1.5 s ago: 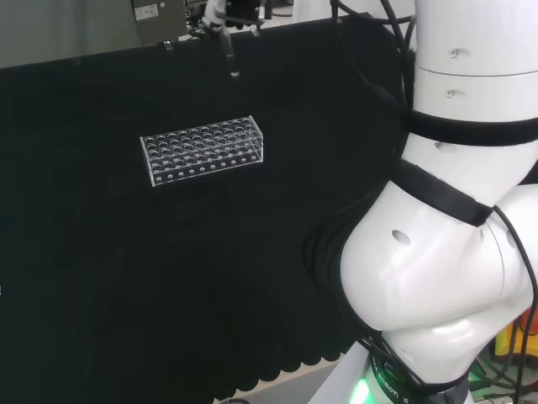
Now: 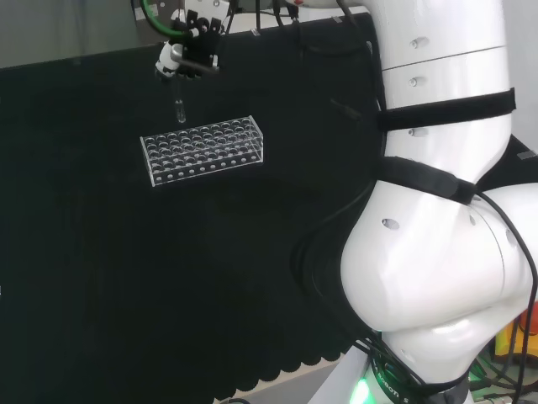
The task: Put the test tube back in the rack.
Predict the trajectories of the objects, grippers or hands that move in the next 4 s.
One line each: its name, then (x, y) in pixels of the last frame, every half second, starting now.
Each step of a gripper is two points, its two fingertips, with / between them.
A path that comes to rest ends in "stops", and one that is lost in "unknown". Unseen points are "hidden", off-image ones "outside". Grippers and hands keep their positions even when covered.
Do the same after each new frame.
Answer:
clear test tube: (178, 98) (179, 110) (180, 116) (180, 118) (181, 124) (185, 135) (185, 142) stops
robot gripper: (167, 81)/(182, 78) (169, 92)/(184, 89) (170, 97)/(185, 95) (170, 100)/(185, 97) (172, 106)/(187, 103) (176, 116)/(191, 114) (175, 125)/(190, 123) (174, 124)/(192, 125) (174, 121)/(194, 125)

